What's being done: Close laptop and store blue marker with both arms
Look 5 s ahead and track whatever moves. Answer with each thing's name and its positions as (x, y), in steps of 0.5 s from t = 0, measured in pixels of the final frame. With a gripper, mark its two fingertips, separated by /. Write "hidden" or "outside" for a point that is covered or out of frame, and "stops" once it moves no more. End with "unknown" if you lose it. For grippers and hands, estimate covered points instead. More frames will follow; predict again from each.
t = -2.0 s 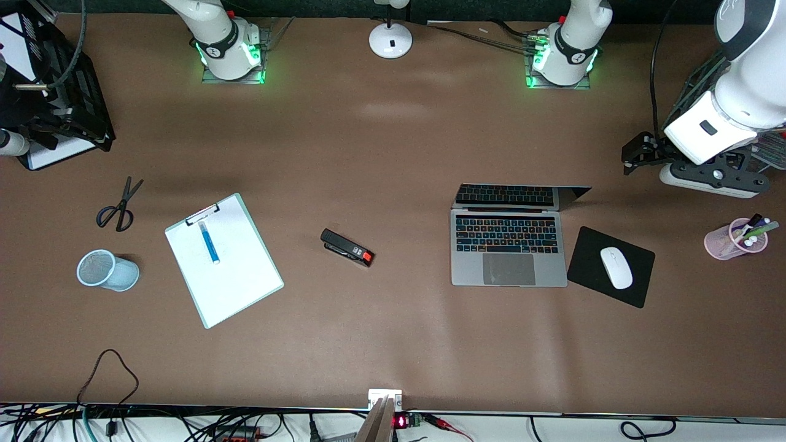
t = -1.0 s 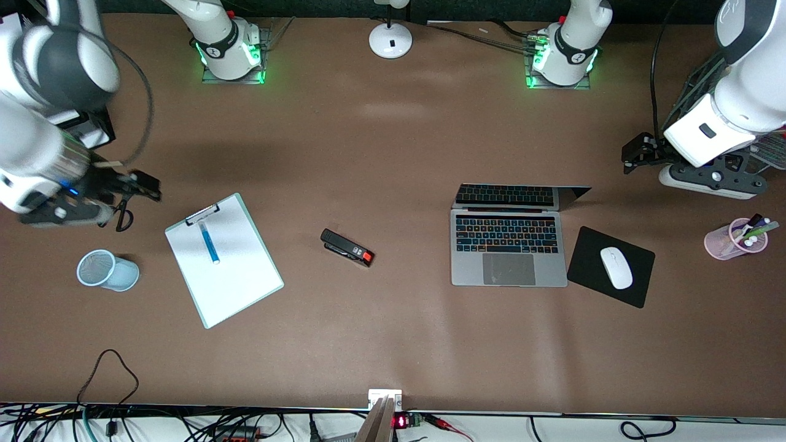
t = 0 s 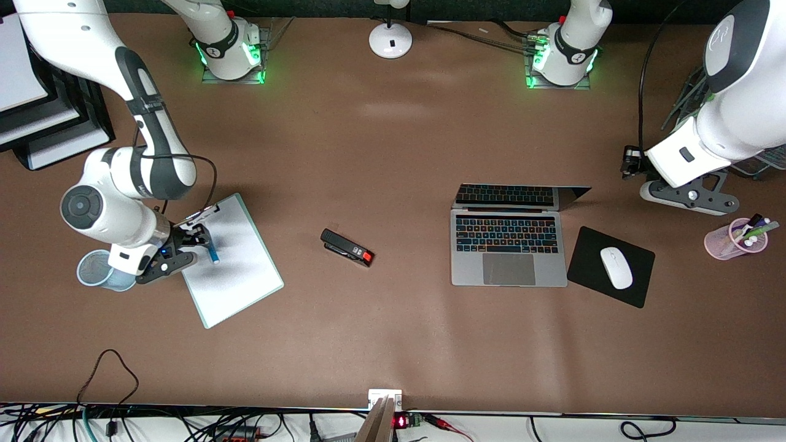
blue marker: (209, 242) (209, 242) (209, 242) (209, 242) (209, 242) (209, 242) (207, 244) (203, 248) (184, 247) (150, 254) (110, 244)
robot's left gripper: (622, 175)/(647, 181) (621, 159)/(621, 159) (585, 142)/(586, 142) (560, 144)/(561, 144) (541, 175)/(542, 175) (531, 200)/(531, 200) (525, 222)/(525, 222) (521, 242)/(521, 242) (515, 266)/(516, 266) (510, 272)/(511, 272) (505, 281)/(505, 281)
robot's right gripper: (180, 257)/(204, 246) (191, 257)/(210, 248) (195, 258)/(212, 250) (200, 259)/(216, 251) (203, 259)/(217, 252) (207, 258)/(216, 253) (209, 257)/(214, 255) (201, 266)/(206, 263) (180, 264)/(187, 260) (153, 260)/(158, 254) (118, 249)/(121, 242)

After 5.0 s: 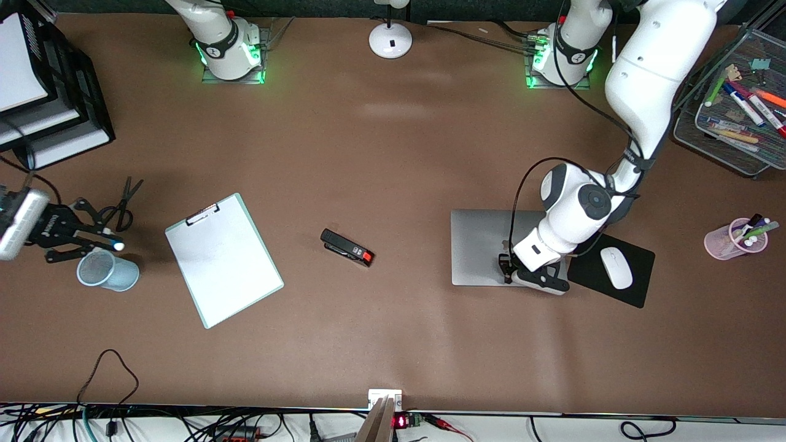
blue marker: (108, 243) (88, 244) (79, 253) (82, 256) (87, 258) (93, 264) (98, 267) (104, 262) stops
robot's left gripper: (504, 281)/(505, 281) (504, 284)/(504, 284) (523, 270)/(524, 270) (575, 215)/(576, 215) (606, 180)/(615, 182) (595, 171)/(635, 181) (621, 184)/(667, 188) (645, 171)/(692, 172) (639, 168)/(685, 169) (642, 165)/(689, 166) (634, 165)/(680, 168)
robot's right gripper: (116, 249)/(120, 242) (97, 249)/(100, 242) (82, 257)/(86, 250) (84, 262)/(88, 255) (87, 262)/(90, 255) (91, 263)/(94, 257) (74, 275)/(88, 243) (74, 270)/(88, 236) (60, 249)/(84, 226) (63, 202)/(103, 193) (63, 159)/(110, 158)

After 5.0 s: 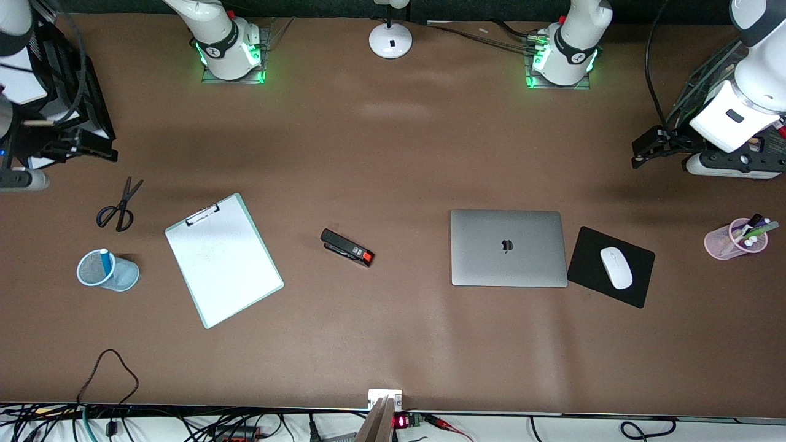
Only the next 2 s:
robot's right gripper: (63, 157)/(110, 157) (53, 137)/(103, 137) (59, 137)/(109, 140) (66, 139)/(115, 139) (66, 139)/(115, 139)

